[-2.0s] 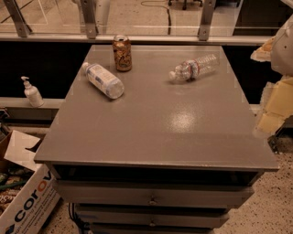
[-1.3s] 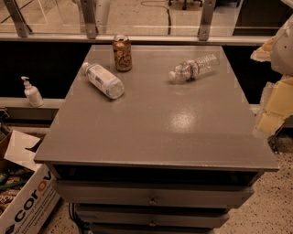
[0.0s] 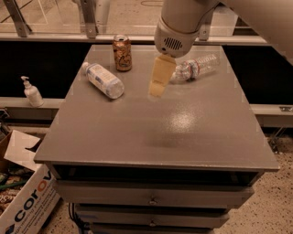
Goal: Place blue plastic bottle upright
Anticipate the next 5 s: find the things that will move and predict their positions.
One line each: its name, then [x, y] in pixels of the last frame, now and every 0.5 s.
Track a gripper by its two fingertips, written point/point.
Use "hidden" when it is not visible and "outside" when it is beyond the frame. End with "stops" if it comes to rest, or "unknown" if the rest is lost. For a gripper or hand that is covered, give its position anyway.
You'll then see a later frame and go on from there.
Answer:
robot gripper with yellow fingers: [154, 98]/[162, 42] [151, 97]/[159, 41] [140, 90]/[150, 39] [127, 84]/[142, 37] [116, 83]/[142, 42] [105, 83]/[143, 46] [96, 81]/[139, 49] [91, 80]/[136, 51] [87, 80]/[134, 53] [84, 81]/[131, 56] [82, 84]/[128, 58]

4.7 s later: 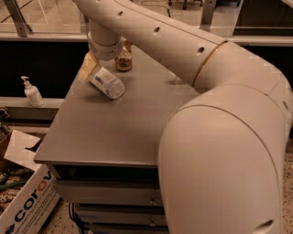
blue-labelled plastic bottle: [104, 81] [104, 81] [104, 81] [104, 81] [107, 80] [112, 75] [119, 66] [124, 58] [126, 55] stops
robot gripper with yellow fingers: [82, 82]/[130, 57] [82, 85]/[128, 59] [81, 87]/[126, 62] [83, 90]/[122, 65] [93, 88]/[119, 69] [102, 82]/[120, 68] [108, 73]/[126, 60] [112, 65]/[129, 53] [114, 61]/[128, 49] [114, 60]/[128, 48] [113, 62]/[126, 49]

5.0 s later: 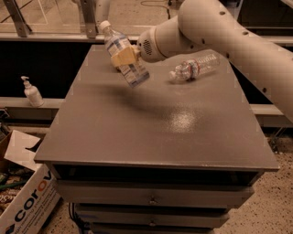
blue-labelled plastic bottle: [125, 56] [128, 54] [131, 52] [130, 52] [130, 52] [130, 53] [133, 53] [135, 56] [136, 64] [137, 71] [139, 74]
robot gripper with yellow fingers: [113, 62]/[126, 49] [116, 60]/[128, 49] [120, 58]/[130, 49] [119, 59]/[131, 50] [119, 60]/[131, 50] [119, 63]/[133, 50] [123, 66]/[136, 50] [126, 70]/[139, 52] [128, 77]/[140, 59] [129, 83]/[141, 65] [131, 85]/[142, 68]

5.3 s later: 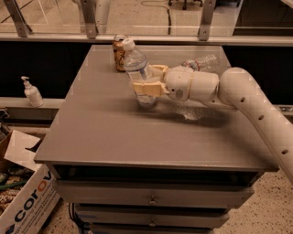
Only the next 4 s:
blue-labelled plastic bottle: [140, 75] [140, 75] [143, 73] [146, 72] stops
robot gripper with yellow fingers: [131, 86]/[143, 69] [131, 86]/[143, 69] [133, 86]/[146, 69] [135, 90]/[152, 66] [139, 96]/[160, 60] [151, 97]/[174, 55] [173, 95]/[195, 50] [174, 99]/[195, 54] [181, 111]/[202, 67]

